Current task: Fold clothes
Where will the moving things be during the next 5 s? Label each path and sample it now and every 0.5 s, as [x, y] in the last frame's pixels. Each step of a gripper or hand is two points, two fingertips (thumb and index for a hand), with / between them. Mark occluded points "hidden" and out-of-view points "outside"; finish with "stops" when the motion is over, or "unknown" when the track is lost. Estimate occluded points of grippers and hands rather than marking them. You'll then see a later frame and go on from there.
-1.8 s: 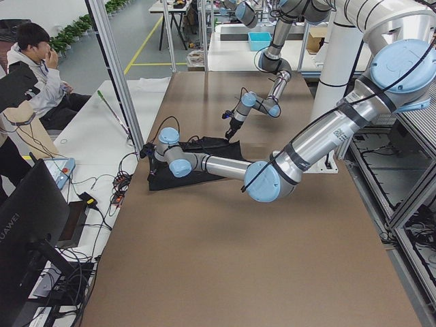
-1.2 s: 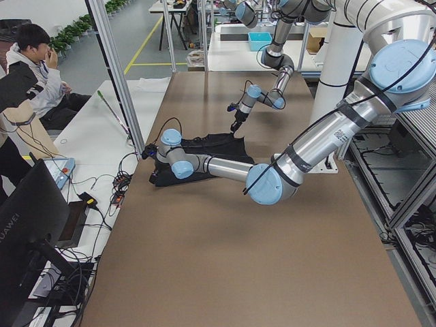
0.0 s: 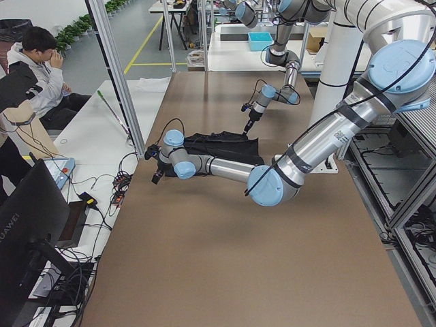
right gripper: [242, 135]/[245, 136] [236, 133]/[239, 134] [230, 136]/[233, 137] [223, 141]/[226, 141] [221, 142]/[225, 142] [221, 139]/[224, 140] [220, 137]/[223, 137] [221, 135]/[224, 135] [238, 142]/[243, 141] [249, 146]/[255, 145] [251, 146]/[256, 144]
hand on the left: [53, 55]/[55, 50] [53, 55]/[55, 51] [52, 55]/[54, 52] [51, 56]/[53, 52] [56, 61]/[59, 58] [60, 69]/[63, 68] [64, 77]/[68, 77] [67, 85]/[72, 87] stops
hand on the right: [65, 84]/[69, 89] [66, 84]/[70, 89] [66, 85]/[70, 89] [65, 85]/[69, 89] [67, 84]/[71, 88] [66, 82]/[68, 85] [65, 79]/[65, 83] [64, 77]/[62, 80] [64, 76]/[62, 80] stops

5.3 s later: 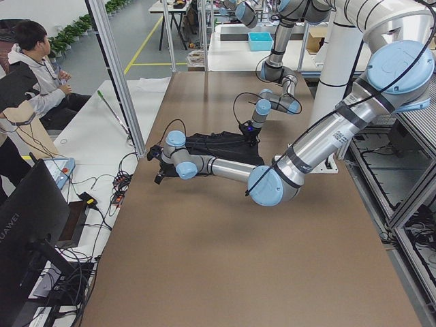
right gripper: [251, 146]/[256, 144] [251, 144]/[256, 142] [251, 141]/[256, 139] [252, 137]/[256, 136] [253, 132]/[256, 131] [245, 133]/[248, 133] [233, 136]/[237, 136] [222, 139]/[226, 140] [215, 139]/[219, 139] [211, 136]/[215, 137] [207, 134]/[211, 134]
hand on the left: [66, 85]/[70, 87] [67, 89]/[72, 91] [68, 93]/[73, 96] [66, 89]/[71, 93] [63, 82]/[67, 85] [58, 80]/[62, 83] [53, 81]/[57, 84] stops
hand on the right: [61, 72]/[59, 76] [59, 73]/[59, 78] [57, 74]/[59, 79] [59, 76]/[61, 81] [62, 79]/[64, 84] [61, 81]/[61, 85] [57, 82]/[55, 86] [53, 84]/[50, 87] stops

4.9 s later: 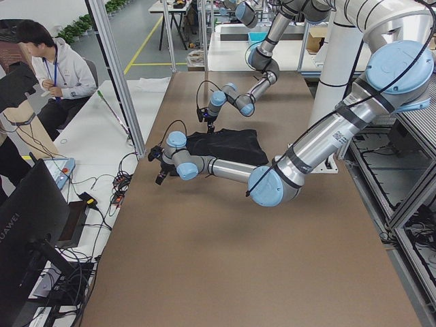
left gripper: [156, 183]/[159, 185] [156, 184]/[160, 186] [157, 184]/[160, 186] [162, 184]/[166, 186] [177, 181]/[181, 183] [192, 179]/[196, 180] [205, 177]/[210, 177] [215, 174]/[219, 175] [217, 174]/[221, 175] stops
right gripper: [208, 134]/[212, 134] [203, 134]/[207, 135] [198, 135]/[202, 135] [195, 135]/[198, 136] [194, 135]/[197, 136] [192, 135]/[196, 136] [192, 135]/[195, 136] [193, 135]/[196, 136] stops
hand on the left: [50, 81]/[54, 84] [50, 81]/[54, 84] [50, 80]/[55, 83] [51, 80]/[56, 84] [53, 81]/[57, 85] [54, 83]/[59, 86] [57, 84]/[62, 87] [64, 85]/[68, 88] [67, 84]/[72, 87] [70, 83]/[75, 86] [71, 82]/[77, 85]
hand on the right: [52, 87]/[48, 91] [54, 87]/[50, 90] [56, 86]/[51, 90] [57, 86]/[53, 90] [60, 88]/[56, 91] [62, 89]/[58, 93] [65, 90]/[61, 94] [68, 88]/[63, 92] [72, 87]/[67, 91] [76, 86]/[71, 90] [78, 84]/[73, 88]

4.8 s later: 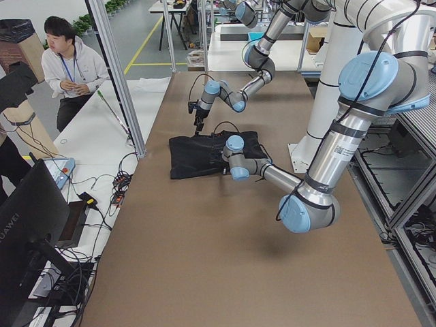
left gripper: [221, 174]/[225, 174] [218, 176]/[222, 177] [216, 178]/[221, 179] [231, 177]/[234, 178] [243, 177]/[247, 179] [254, 179]/[259, 182] [266, 180]/[271, 184] [267, 180]/[272, 183] [265, 179]/[269, 181] stops
right gripper: [195, 134]/[198, 135] [196, 134]/[199, 135] [197, 134]/[200, 135] [205, 139]/[208, 140] [209, 141]/[213, 142] [212, 141]/[215, 142] [214, 142]/[217, 143] [215, 142]/[218, 143] [215, 142]/[218, 143] [221, 138]/[225, 139] [239, 139]/[242, 140]

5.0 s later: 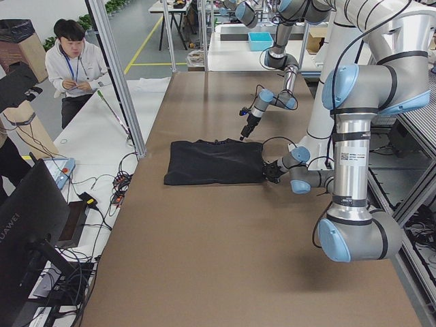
black T-shirt: [215, 163] [215, 163] [215, 163] [215, 163] [222, 158] [228, 153] [230, 150] [218, 150] [206, 150] [200, 152] [194, 153]
green-handled reacher tool: [114, 114] [114, 114] [114, 114] [114, 114] [114, 114] [114, 114] [112, 113] [105, 115] [98, 117] stops
left gripper: [264, 178]/[266, 180] [264, 178]/[266, 180] [264, 178]/[266, 180] [264, 178]/[266, 180] [266, 167]/[269, 168] [268, 155]/[270, 157] [264, 150]/[266, 151] [227, 145]/[230, 146] [194, 141]/[197, 142] [185, 142]/[188, 142] [176, 142]/[180, 143]
right gripper: [240, 140]/[243, 140] [243, 140]/[247, 142] [247, 141]/[250, 143] [248, 142]/[251, 143] [256, 133]/[258, 134] [261, 124]/[264, 125] [260, 121]/[263, 123] [233, 121]/[235, 123] [207, 122]/[210, 123] [200, 124]/[203, 126] [192, 127]/[196, 129]
hand on the left: [72, 82]/[76, 84] [73, 84]/[78, 87] [74, 86]/[78, 89] [74, 86]/[78, 89] [83, 87]/[88, 91] [91, 87]/[96, 94] [90, 87]/[95, 93] [82, 94]/[85, 101] [74, 100]/[76, 107] stops
hand on the right: [80, 83]/[76, 86] [81, 85]/[78, 88] [83, 86]/[79, 90] [83, 86]/[80, 89] [87, 86]/[83, 89] [90, 86]/[86, 89] [89, 85]/[86, 89] [86, 86]/[82, 89] stops

